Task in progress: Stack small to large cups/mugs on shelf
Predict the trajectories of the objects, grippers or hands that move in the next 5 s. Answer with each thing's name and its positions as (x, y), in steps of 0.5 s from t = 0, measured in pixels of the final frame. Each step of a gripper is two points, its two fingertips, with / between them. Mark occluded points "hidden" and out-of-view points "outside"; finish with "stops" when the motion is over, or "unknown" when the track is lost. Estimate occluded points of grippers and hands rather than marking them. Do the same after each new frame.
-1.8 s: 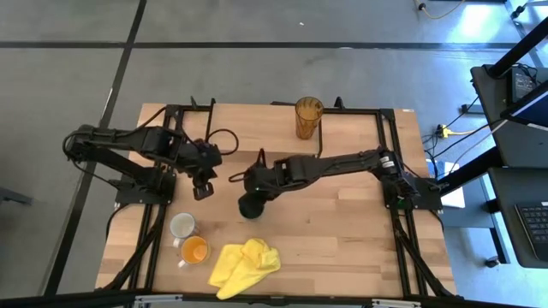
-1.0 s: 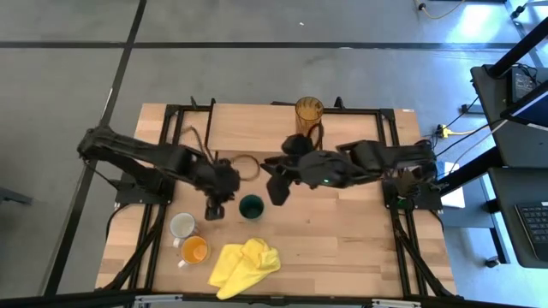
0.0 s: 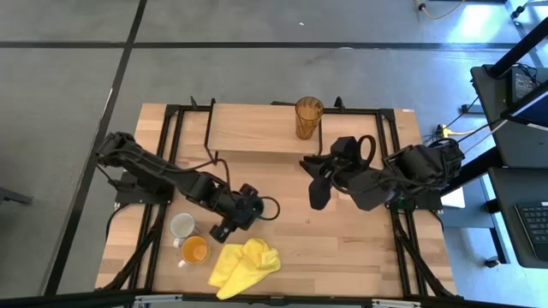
dark green cup: (251, 207) (251, 207) (251, 206) (251, 206) (262, 169) (269, 133) (277, 120) stops
robot's left gripper: (250, 218)/(246, 225) (245, 216)/(240, 223) (249, 210)/(245, 217) (247, 214)/(246, 215) (255, 183)/(255, 183) (263, 132)/(263, 132) (276, 125)/(276, 125) (278, 124)/(278, 124) stops
robot's right gripper: (300, 162)/(303, 159) (300, 165)/(304, 161) (302, 165)/(306, 161) (302, 165)/(306, 161) (327, 155)/(331, 151) (335, 160)/(338, 157) stops

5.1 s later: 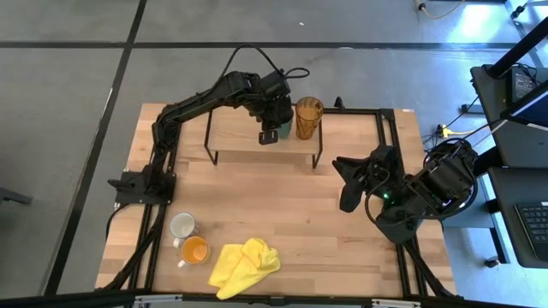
robot's left gripper: (280, 125)/(280, 128) (279, 121)/(280, 124) (250, 115)/(251, 119) (209, 146)/(210, 149) (178, 184)/(179, 186) (174, 204)/(175, 207) (172, 209)/(174, 211) (171, 208)/(173, 210) (169, 214)/(172, 215) (174, 215)/(176, 216) (174, 216)/(177, 218)
robot's right gripper: (333, 162)/(337, 159) (333, 162)/(337, 159) (332, 165)/(336, 162) (335, 170)/(339, 166) (335, 171)/(339, 167) (335, 173)/(338, 169) (332, 177)/(336, 173) stops

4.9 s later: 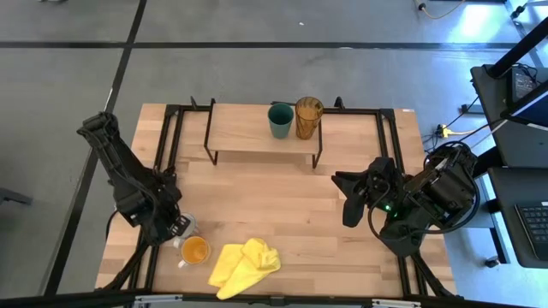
white mug with red pattern: (183, 228) (183, 228) (183, 227) (183, 226) (183, 225) (184, 221) (188, 211) (192, 200) (203, 179) (232, 149) (244, 131)
robot's left gripper: (174, 216)/(177, 218) (175, 216)/(178, 218) (178, 216)/(181, 218) (178, 220)/(180, 222) (176, 214)/(176, 215) (178, 211)/(178, 212) (182, 201)/(182, 201) (185, 195)/(185, 195) (193, 167)/(193, 167) (225, 139)/(225, 139) (235, 117)/(235, 117)
robot's right gripper: (332, 177)/(335, 174) (332, 177)/(335, 174) (331, 178)/(335, 174) (331, 178)/(335, 174) (332, 179)/(335, 175) (332, 179)/(335, 175) (331, 180)/(334, 176) (330, 180)/(333, 177) (329, 177)/(333, 174) (323, 185)/(326, 182) (313, 195)/(317, 192)

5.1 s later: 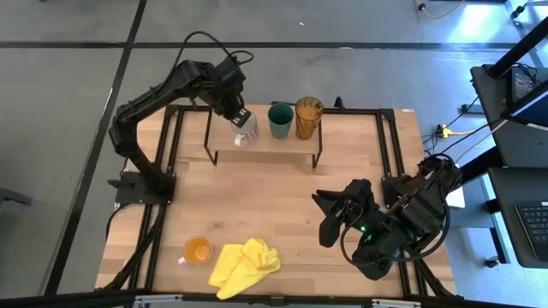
robot's left gripper: (237, 116)/(237, 116) (239, 111)/(239, 111) (244, 110)/(244, 110) (242, 111)/(243, 111) (243, 111)/(244, 112) (243, 115)/(244, 116) (244, 114)/(245, 114) stops

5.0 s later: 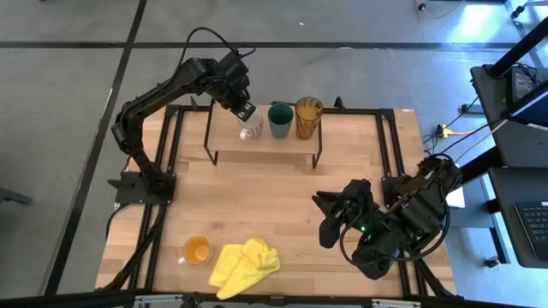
robot's left gripper: (243, 109)/(244, 110) (245, 112)/(246, 113) (246, 111)/(247, 112) (245, 110)/(247, 112) (232, 112)/(234, 114) (231, 128)/(234, 131) (242, 155)/(244, 159) (247, 148)/(249, 152) (241, 145)/(242, 148) (244, 136)/(246, 140) (244, 135)/(245, 139)

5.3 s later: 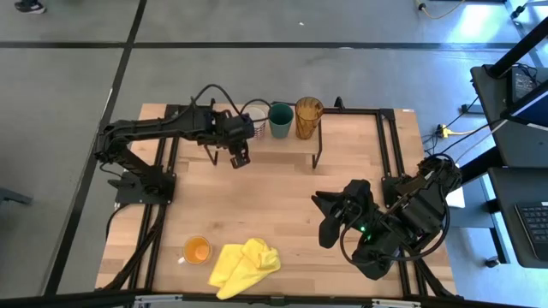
robot's left gripper: (242, 139)/(244, 143) (246, 138)/(248, 141) (247, 137)/(248, 141) (234, 144)/(236, 148) (190, 171)/(192, 174) (171, 211)/(174, 214) (174, 224)/(177, 227) (181, 234)/(186, 239) (188, 236)/(192, 243) (190, 236)/(193, 243) (193, 236)/(194, 239)

